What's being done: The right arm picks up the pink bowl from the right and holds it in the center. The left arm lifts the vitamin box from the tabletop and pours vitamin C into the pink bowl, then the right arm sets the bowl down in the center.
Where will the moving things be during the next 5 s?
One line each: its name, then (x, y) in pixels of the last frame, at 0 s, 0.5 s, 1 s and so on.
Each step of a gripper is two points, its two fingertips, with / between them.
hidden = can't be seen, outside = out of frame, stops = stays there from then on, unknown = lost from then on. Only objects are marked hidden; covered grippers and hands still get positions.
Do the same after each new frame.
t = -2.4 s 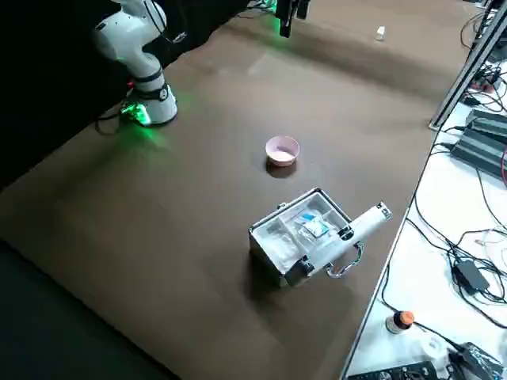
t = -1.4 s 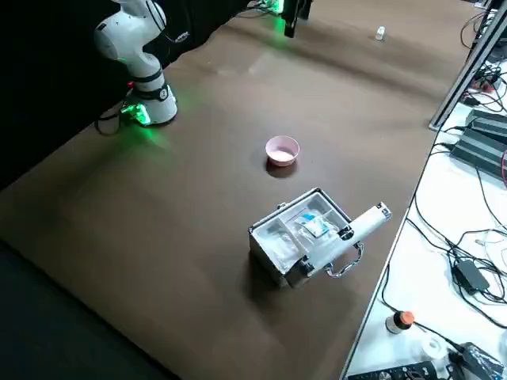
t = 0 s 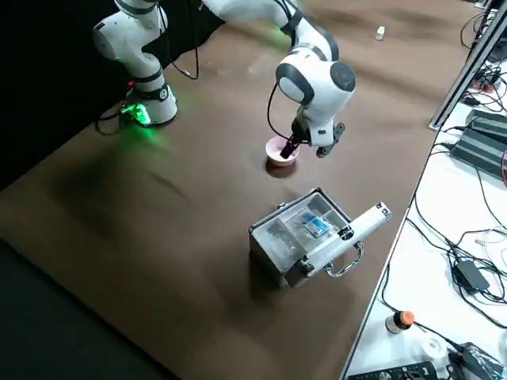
pink bowl: (282, 150) (282, 150) (282, 150) (282, 150) (282, 150) (287, 145) (294, 137) (307, 119) (331, 81) (337, 74) (342, 67)
robot's left gripper: outside outside outside outside/(404, 4) (380, 11)/(396, 15) (378, 22)/(393, 26) (376, 27)/(392, 31) (376, 29)/(389, 33) (377, 32)/(385, 35) (379, 33)/(385, 35) (387, 30)/(393, 31)
robot's right gripper: (284, 154)/(297, 137) (275, 160)/(286, 146) (270, 163)/(278, 152) (271, 162)/(276, 156) (271, 162)/(275, 158) (272, 161)/(273, 160) (279, 155)/(279, 154) (295, 127)/(296, 127) (316, 86)/(317, 86) (325, 67)/(326, 67) (329, 61)/(329, 61)

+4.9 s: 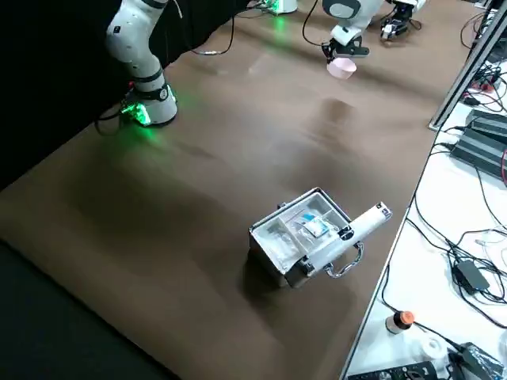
pink bowl: (341, 67) (346, 64) (351, 61) (354, 59) stops
small white vitamin bottle: (387, 32) (392, 29) (397, 26) (398, 26) (393, 33) (386, 40) (378, 45) (372, 48) (370, 46) (369, 45) (367, 43)
robot's left gripper: (385, 31)/(391, 33) (400, 21)/(407, 22) (399, 25)/(407, 26) (395, 29)/(403, 30) (388, 38)/(396, 39) (382, 45)/(390, 46) (374, 53)/(380, 54) (374, 51)/(380, 52) (375, 46)/(379, 47) stops
robot's right gripper: (329, 62)/(329, 62) (336, 57)/(336, 57) (342, 51)/(342, 52) stops

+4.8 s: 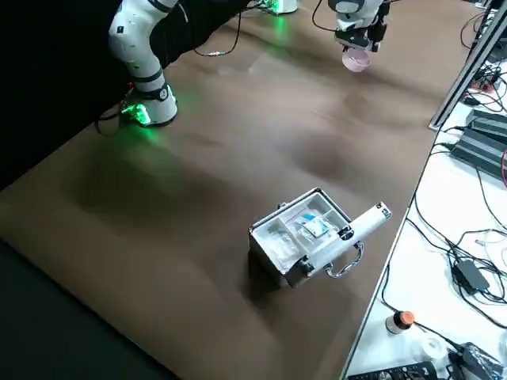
small white vitamin bottle: (368, 44) (366, 43) (365, 43) (365, 42) (366, 41) (368, 41) (370, 41) (374, 40) (375, 39) (377, 35) (387, 27)
robot's left gripper: (373, 47)/(376, 48) (373, 46)/(376, 47) (369, 47)/(371, 48) (370, 46)/(371, 47) (374, 45)/(374, 47) (374, 45)/(373, 47) (376, 45)/(375, 47) (380, 43)/(379, 45) (379, 42)/(382, 43) (376, 41)/(383, 41) (386, 33)/(394, 32)

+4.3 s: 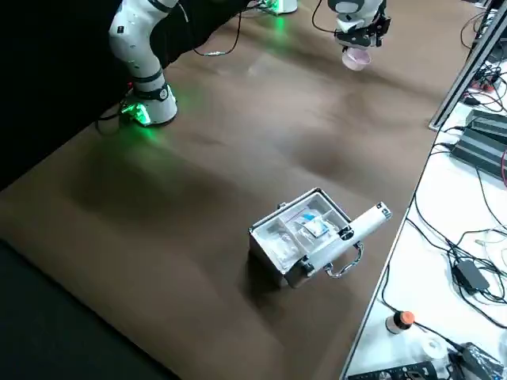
pink bowl: (356, 59) (355, 61) (353, 64) (352, 69) (351, 78) (351, 85) stops
small white vitamin bottle: (373, 38) (384, 30) (395, 21) (403, 16) (408, 15) (410, 17) (399, 28) (390, 36) stops
robot's left gripper: (374, 43)/(380, 43) (384, 35)/(392, 34) (388, 28)/(397, 28) (405, 12)/(413, 14) (415, 12)/(423, 13) (408, 18)/(415, 19) (397, 28)/(403, 30) (388, 36)/(394, 37) (387, 36)/(394, 38) (386, 31)/(403, 35) (401, 15)/(420, 16)
robot's right gripper: (344, 51)/(344, 51) (344, 50)/(344, 50) (338, 56)/(339, 56) (338, 70)/(339, 70) (337, 82)/(337, 82) (340, 83)/(341, 83) (338, 83)/(341, 82) (338, 81)/(348, 79) (345, 76)/(359, 72) (349, 78)/(364, 72) (335, 77)/(350, 65)

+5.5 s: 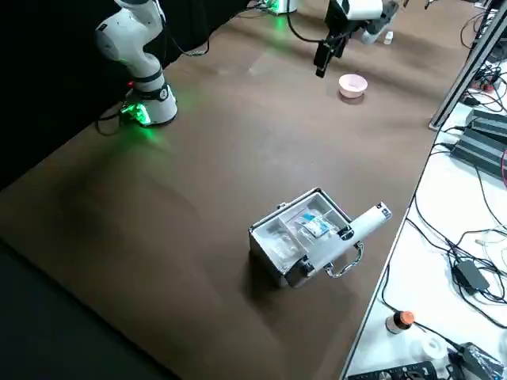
robot's left gripper: (408, 1)/(428, 2) (404, 1)/(425, 6) outside outside outside outside outside outside outside outside outside
robot's right gripper: (319, 74)/(335, 57) (310, 53)/(327, 37) (294, 42)/(312, 27) (283, 46)/(299, 30) (286, 45)/(304, 29) (287, 45)/(305, 29) (288, 46)/(307, 30) (285, 44)/(303, 28) (277, 43)/(295, 27) stops

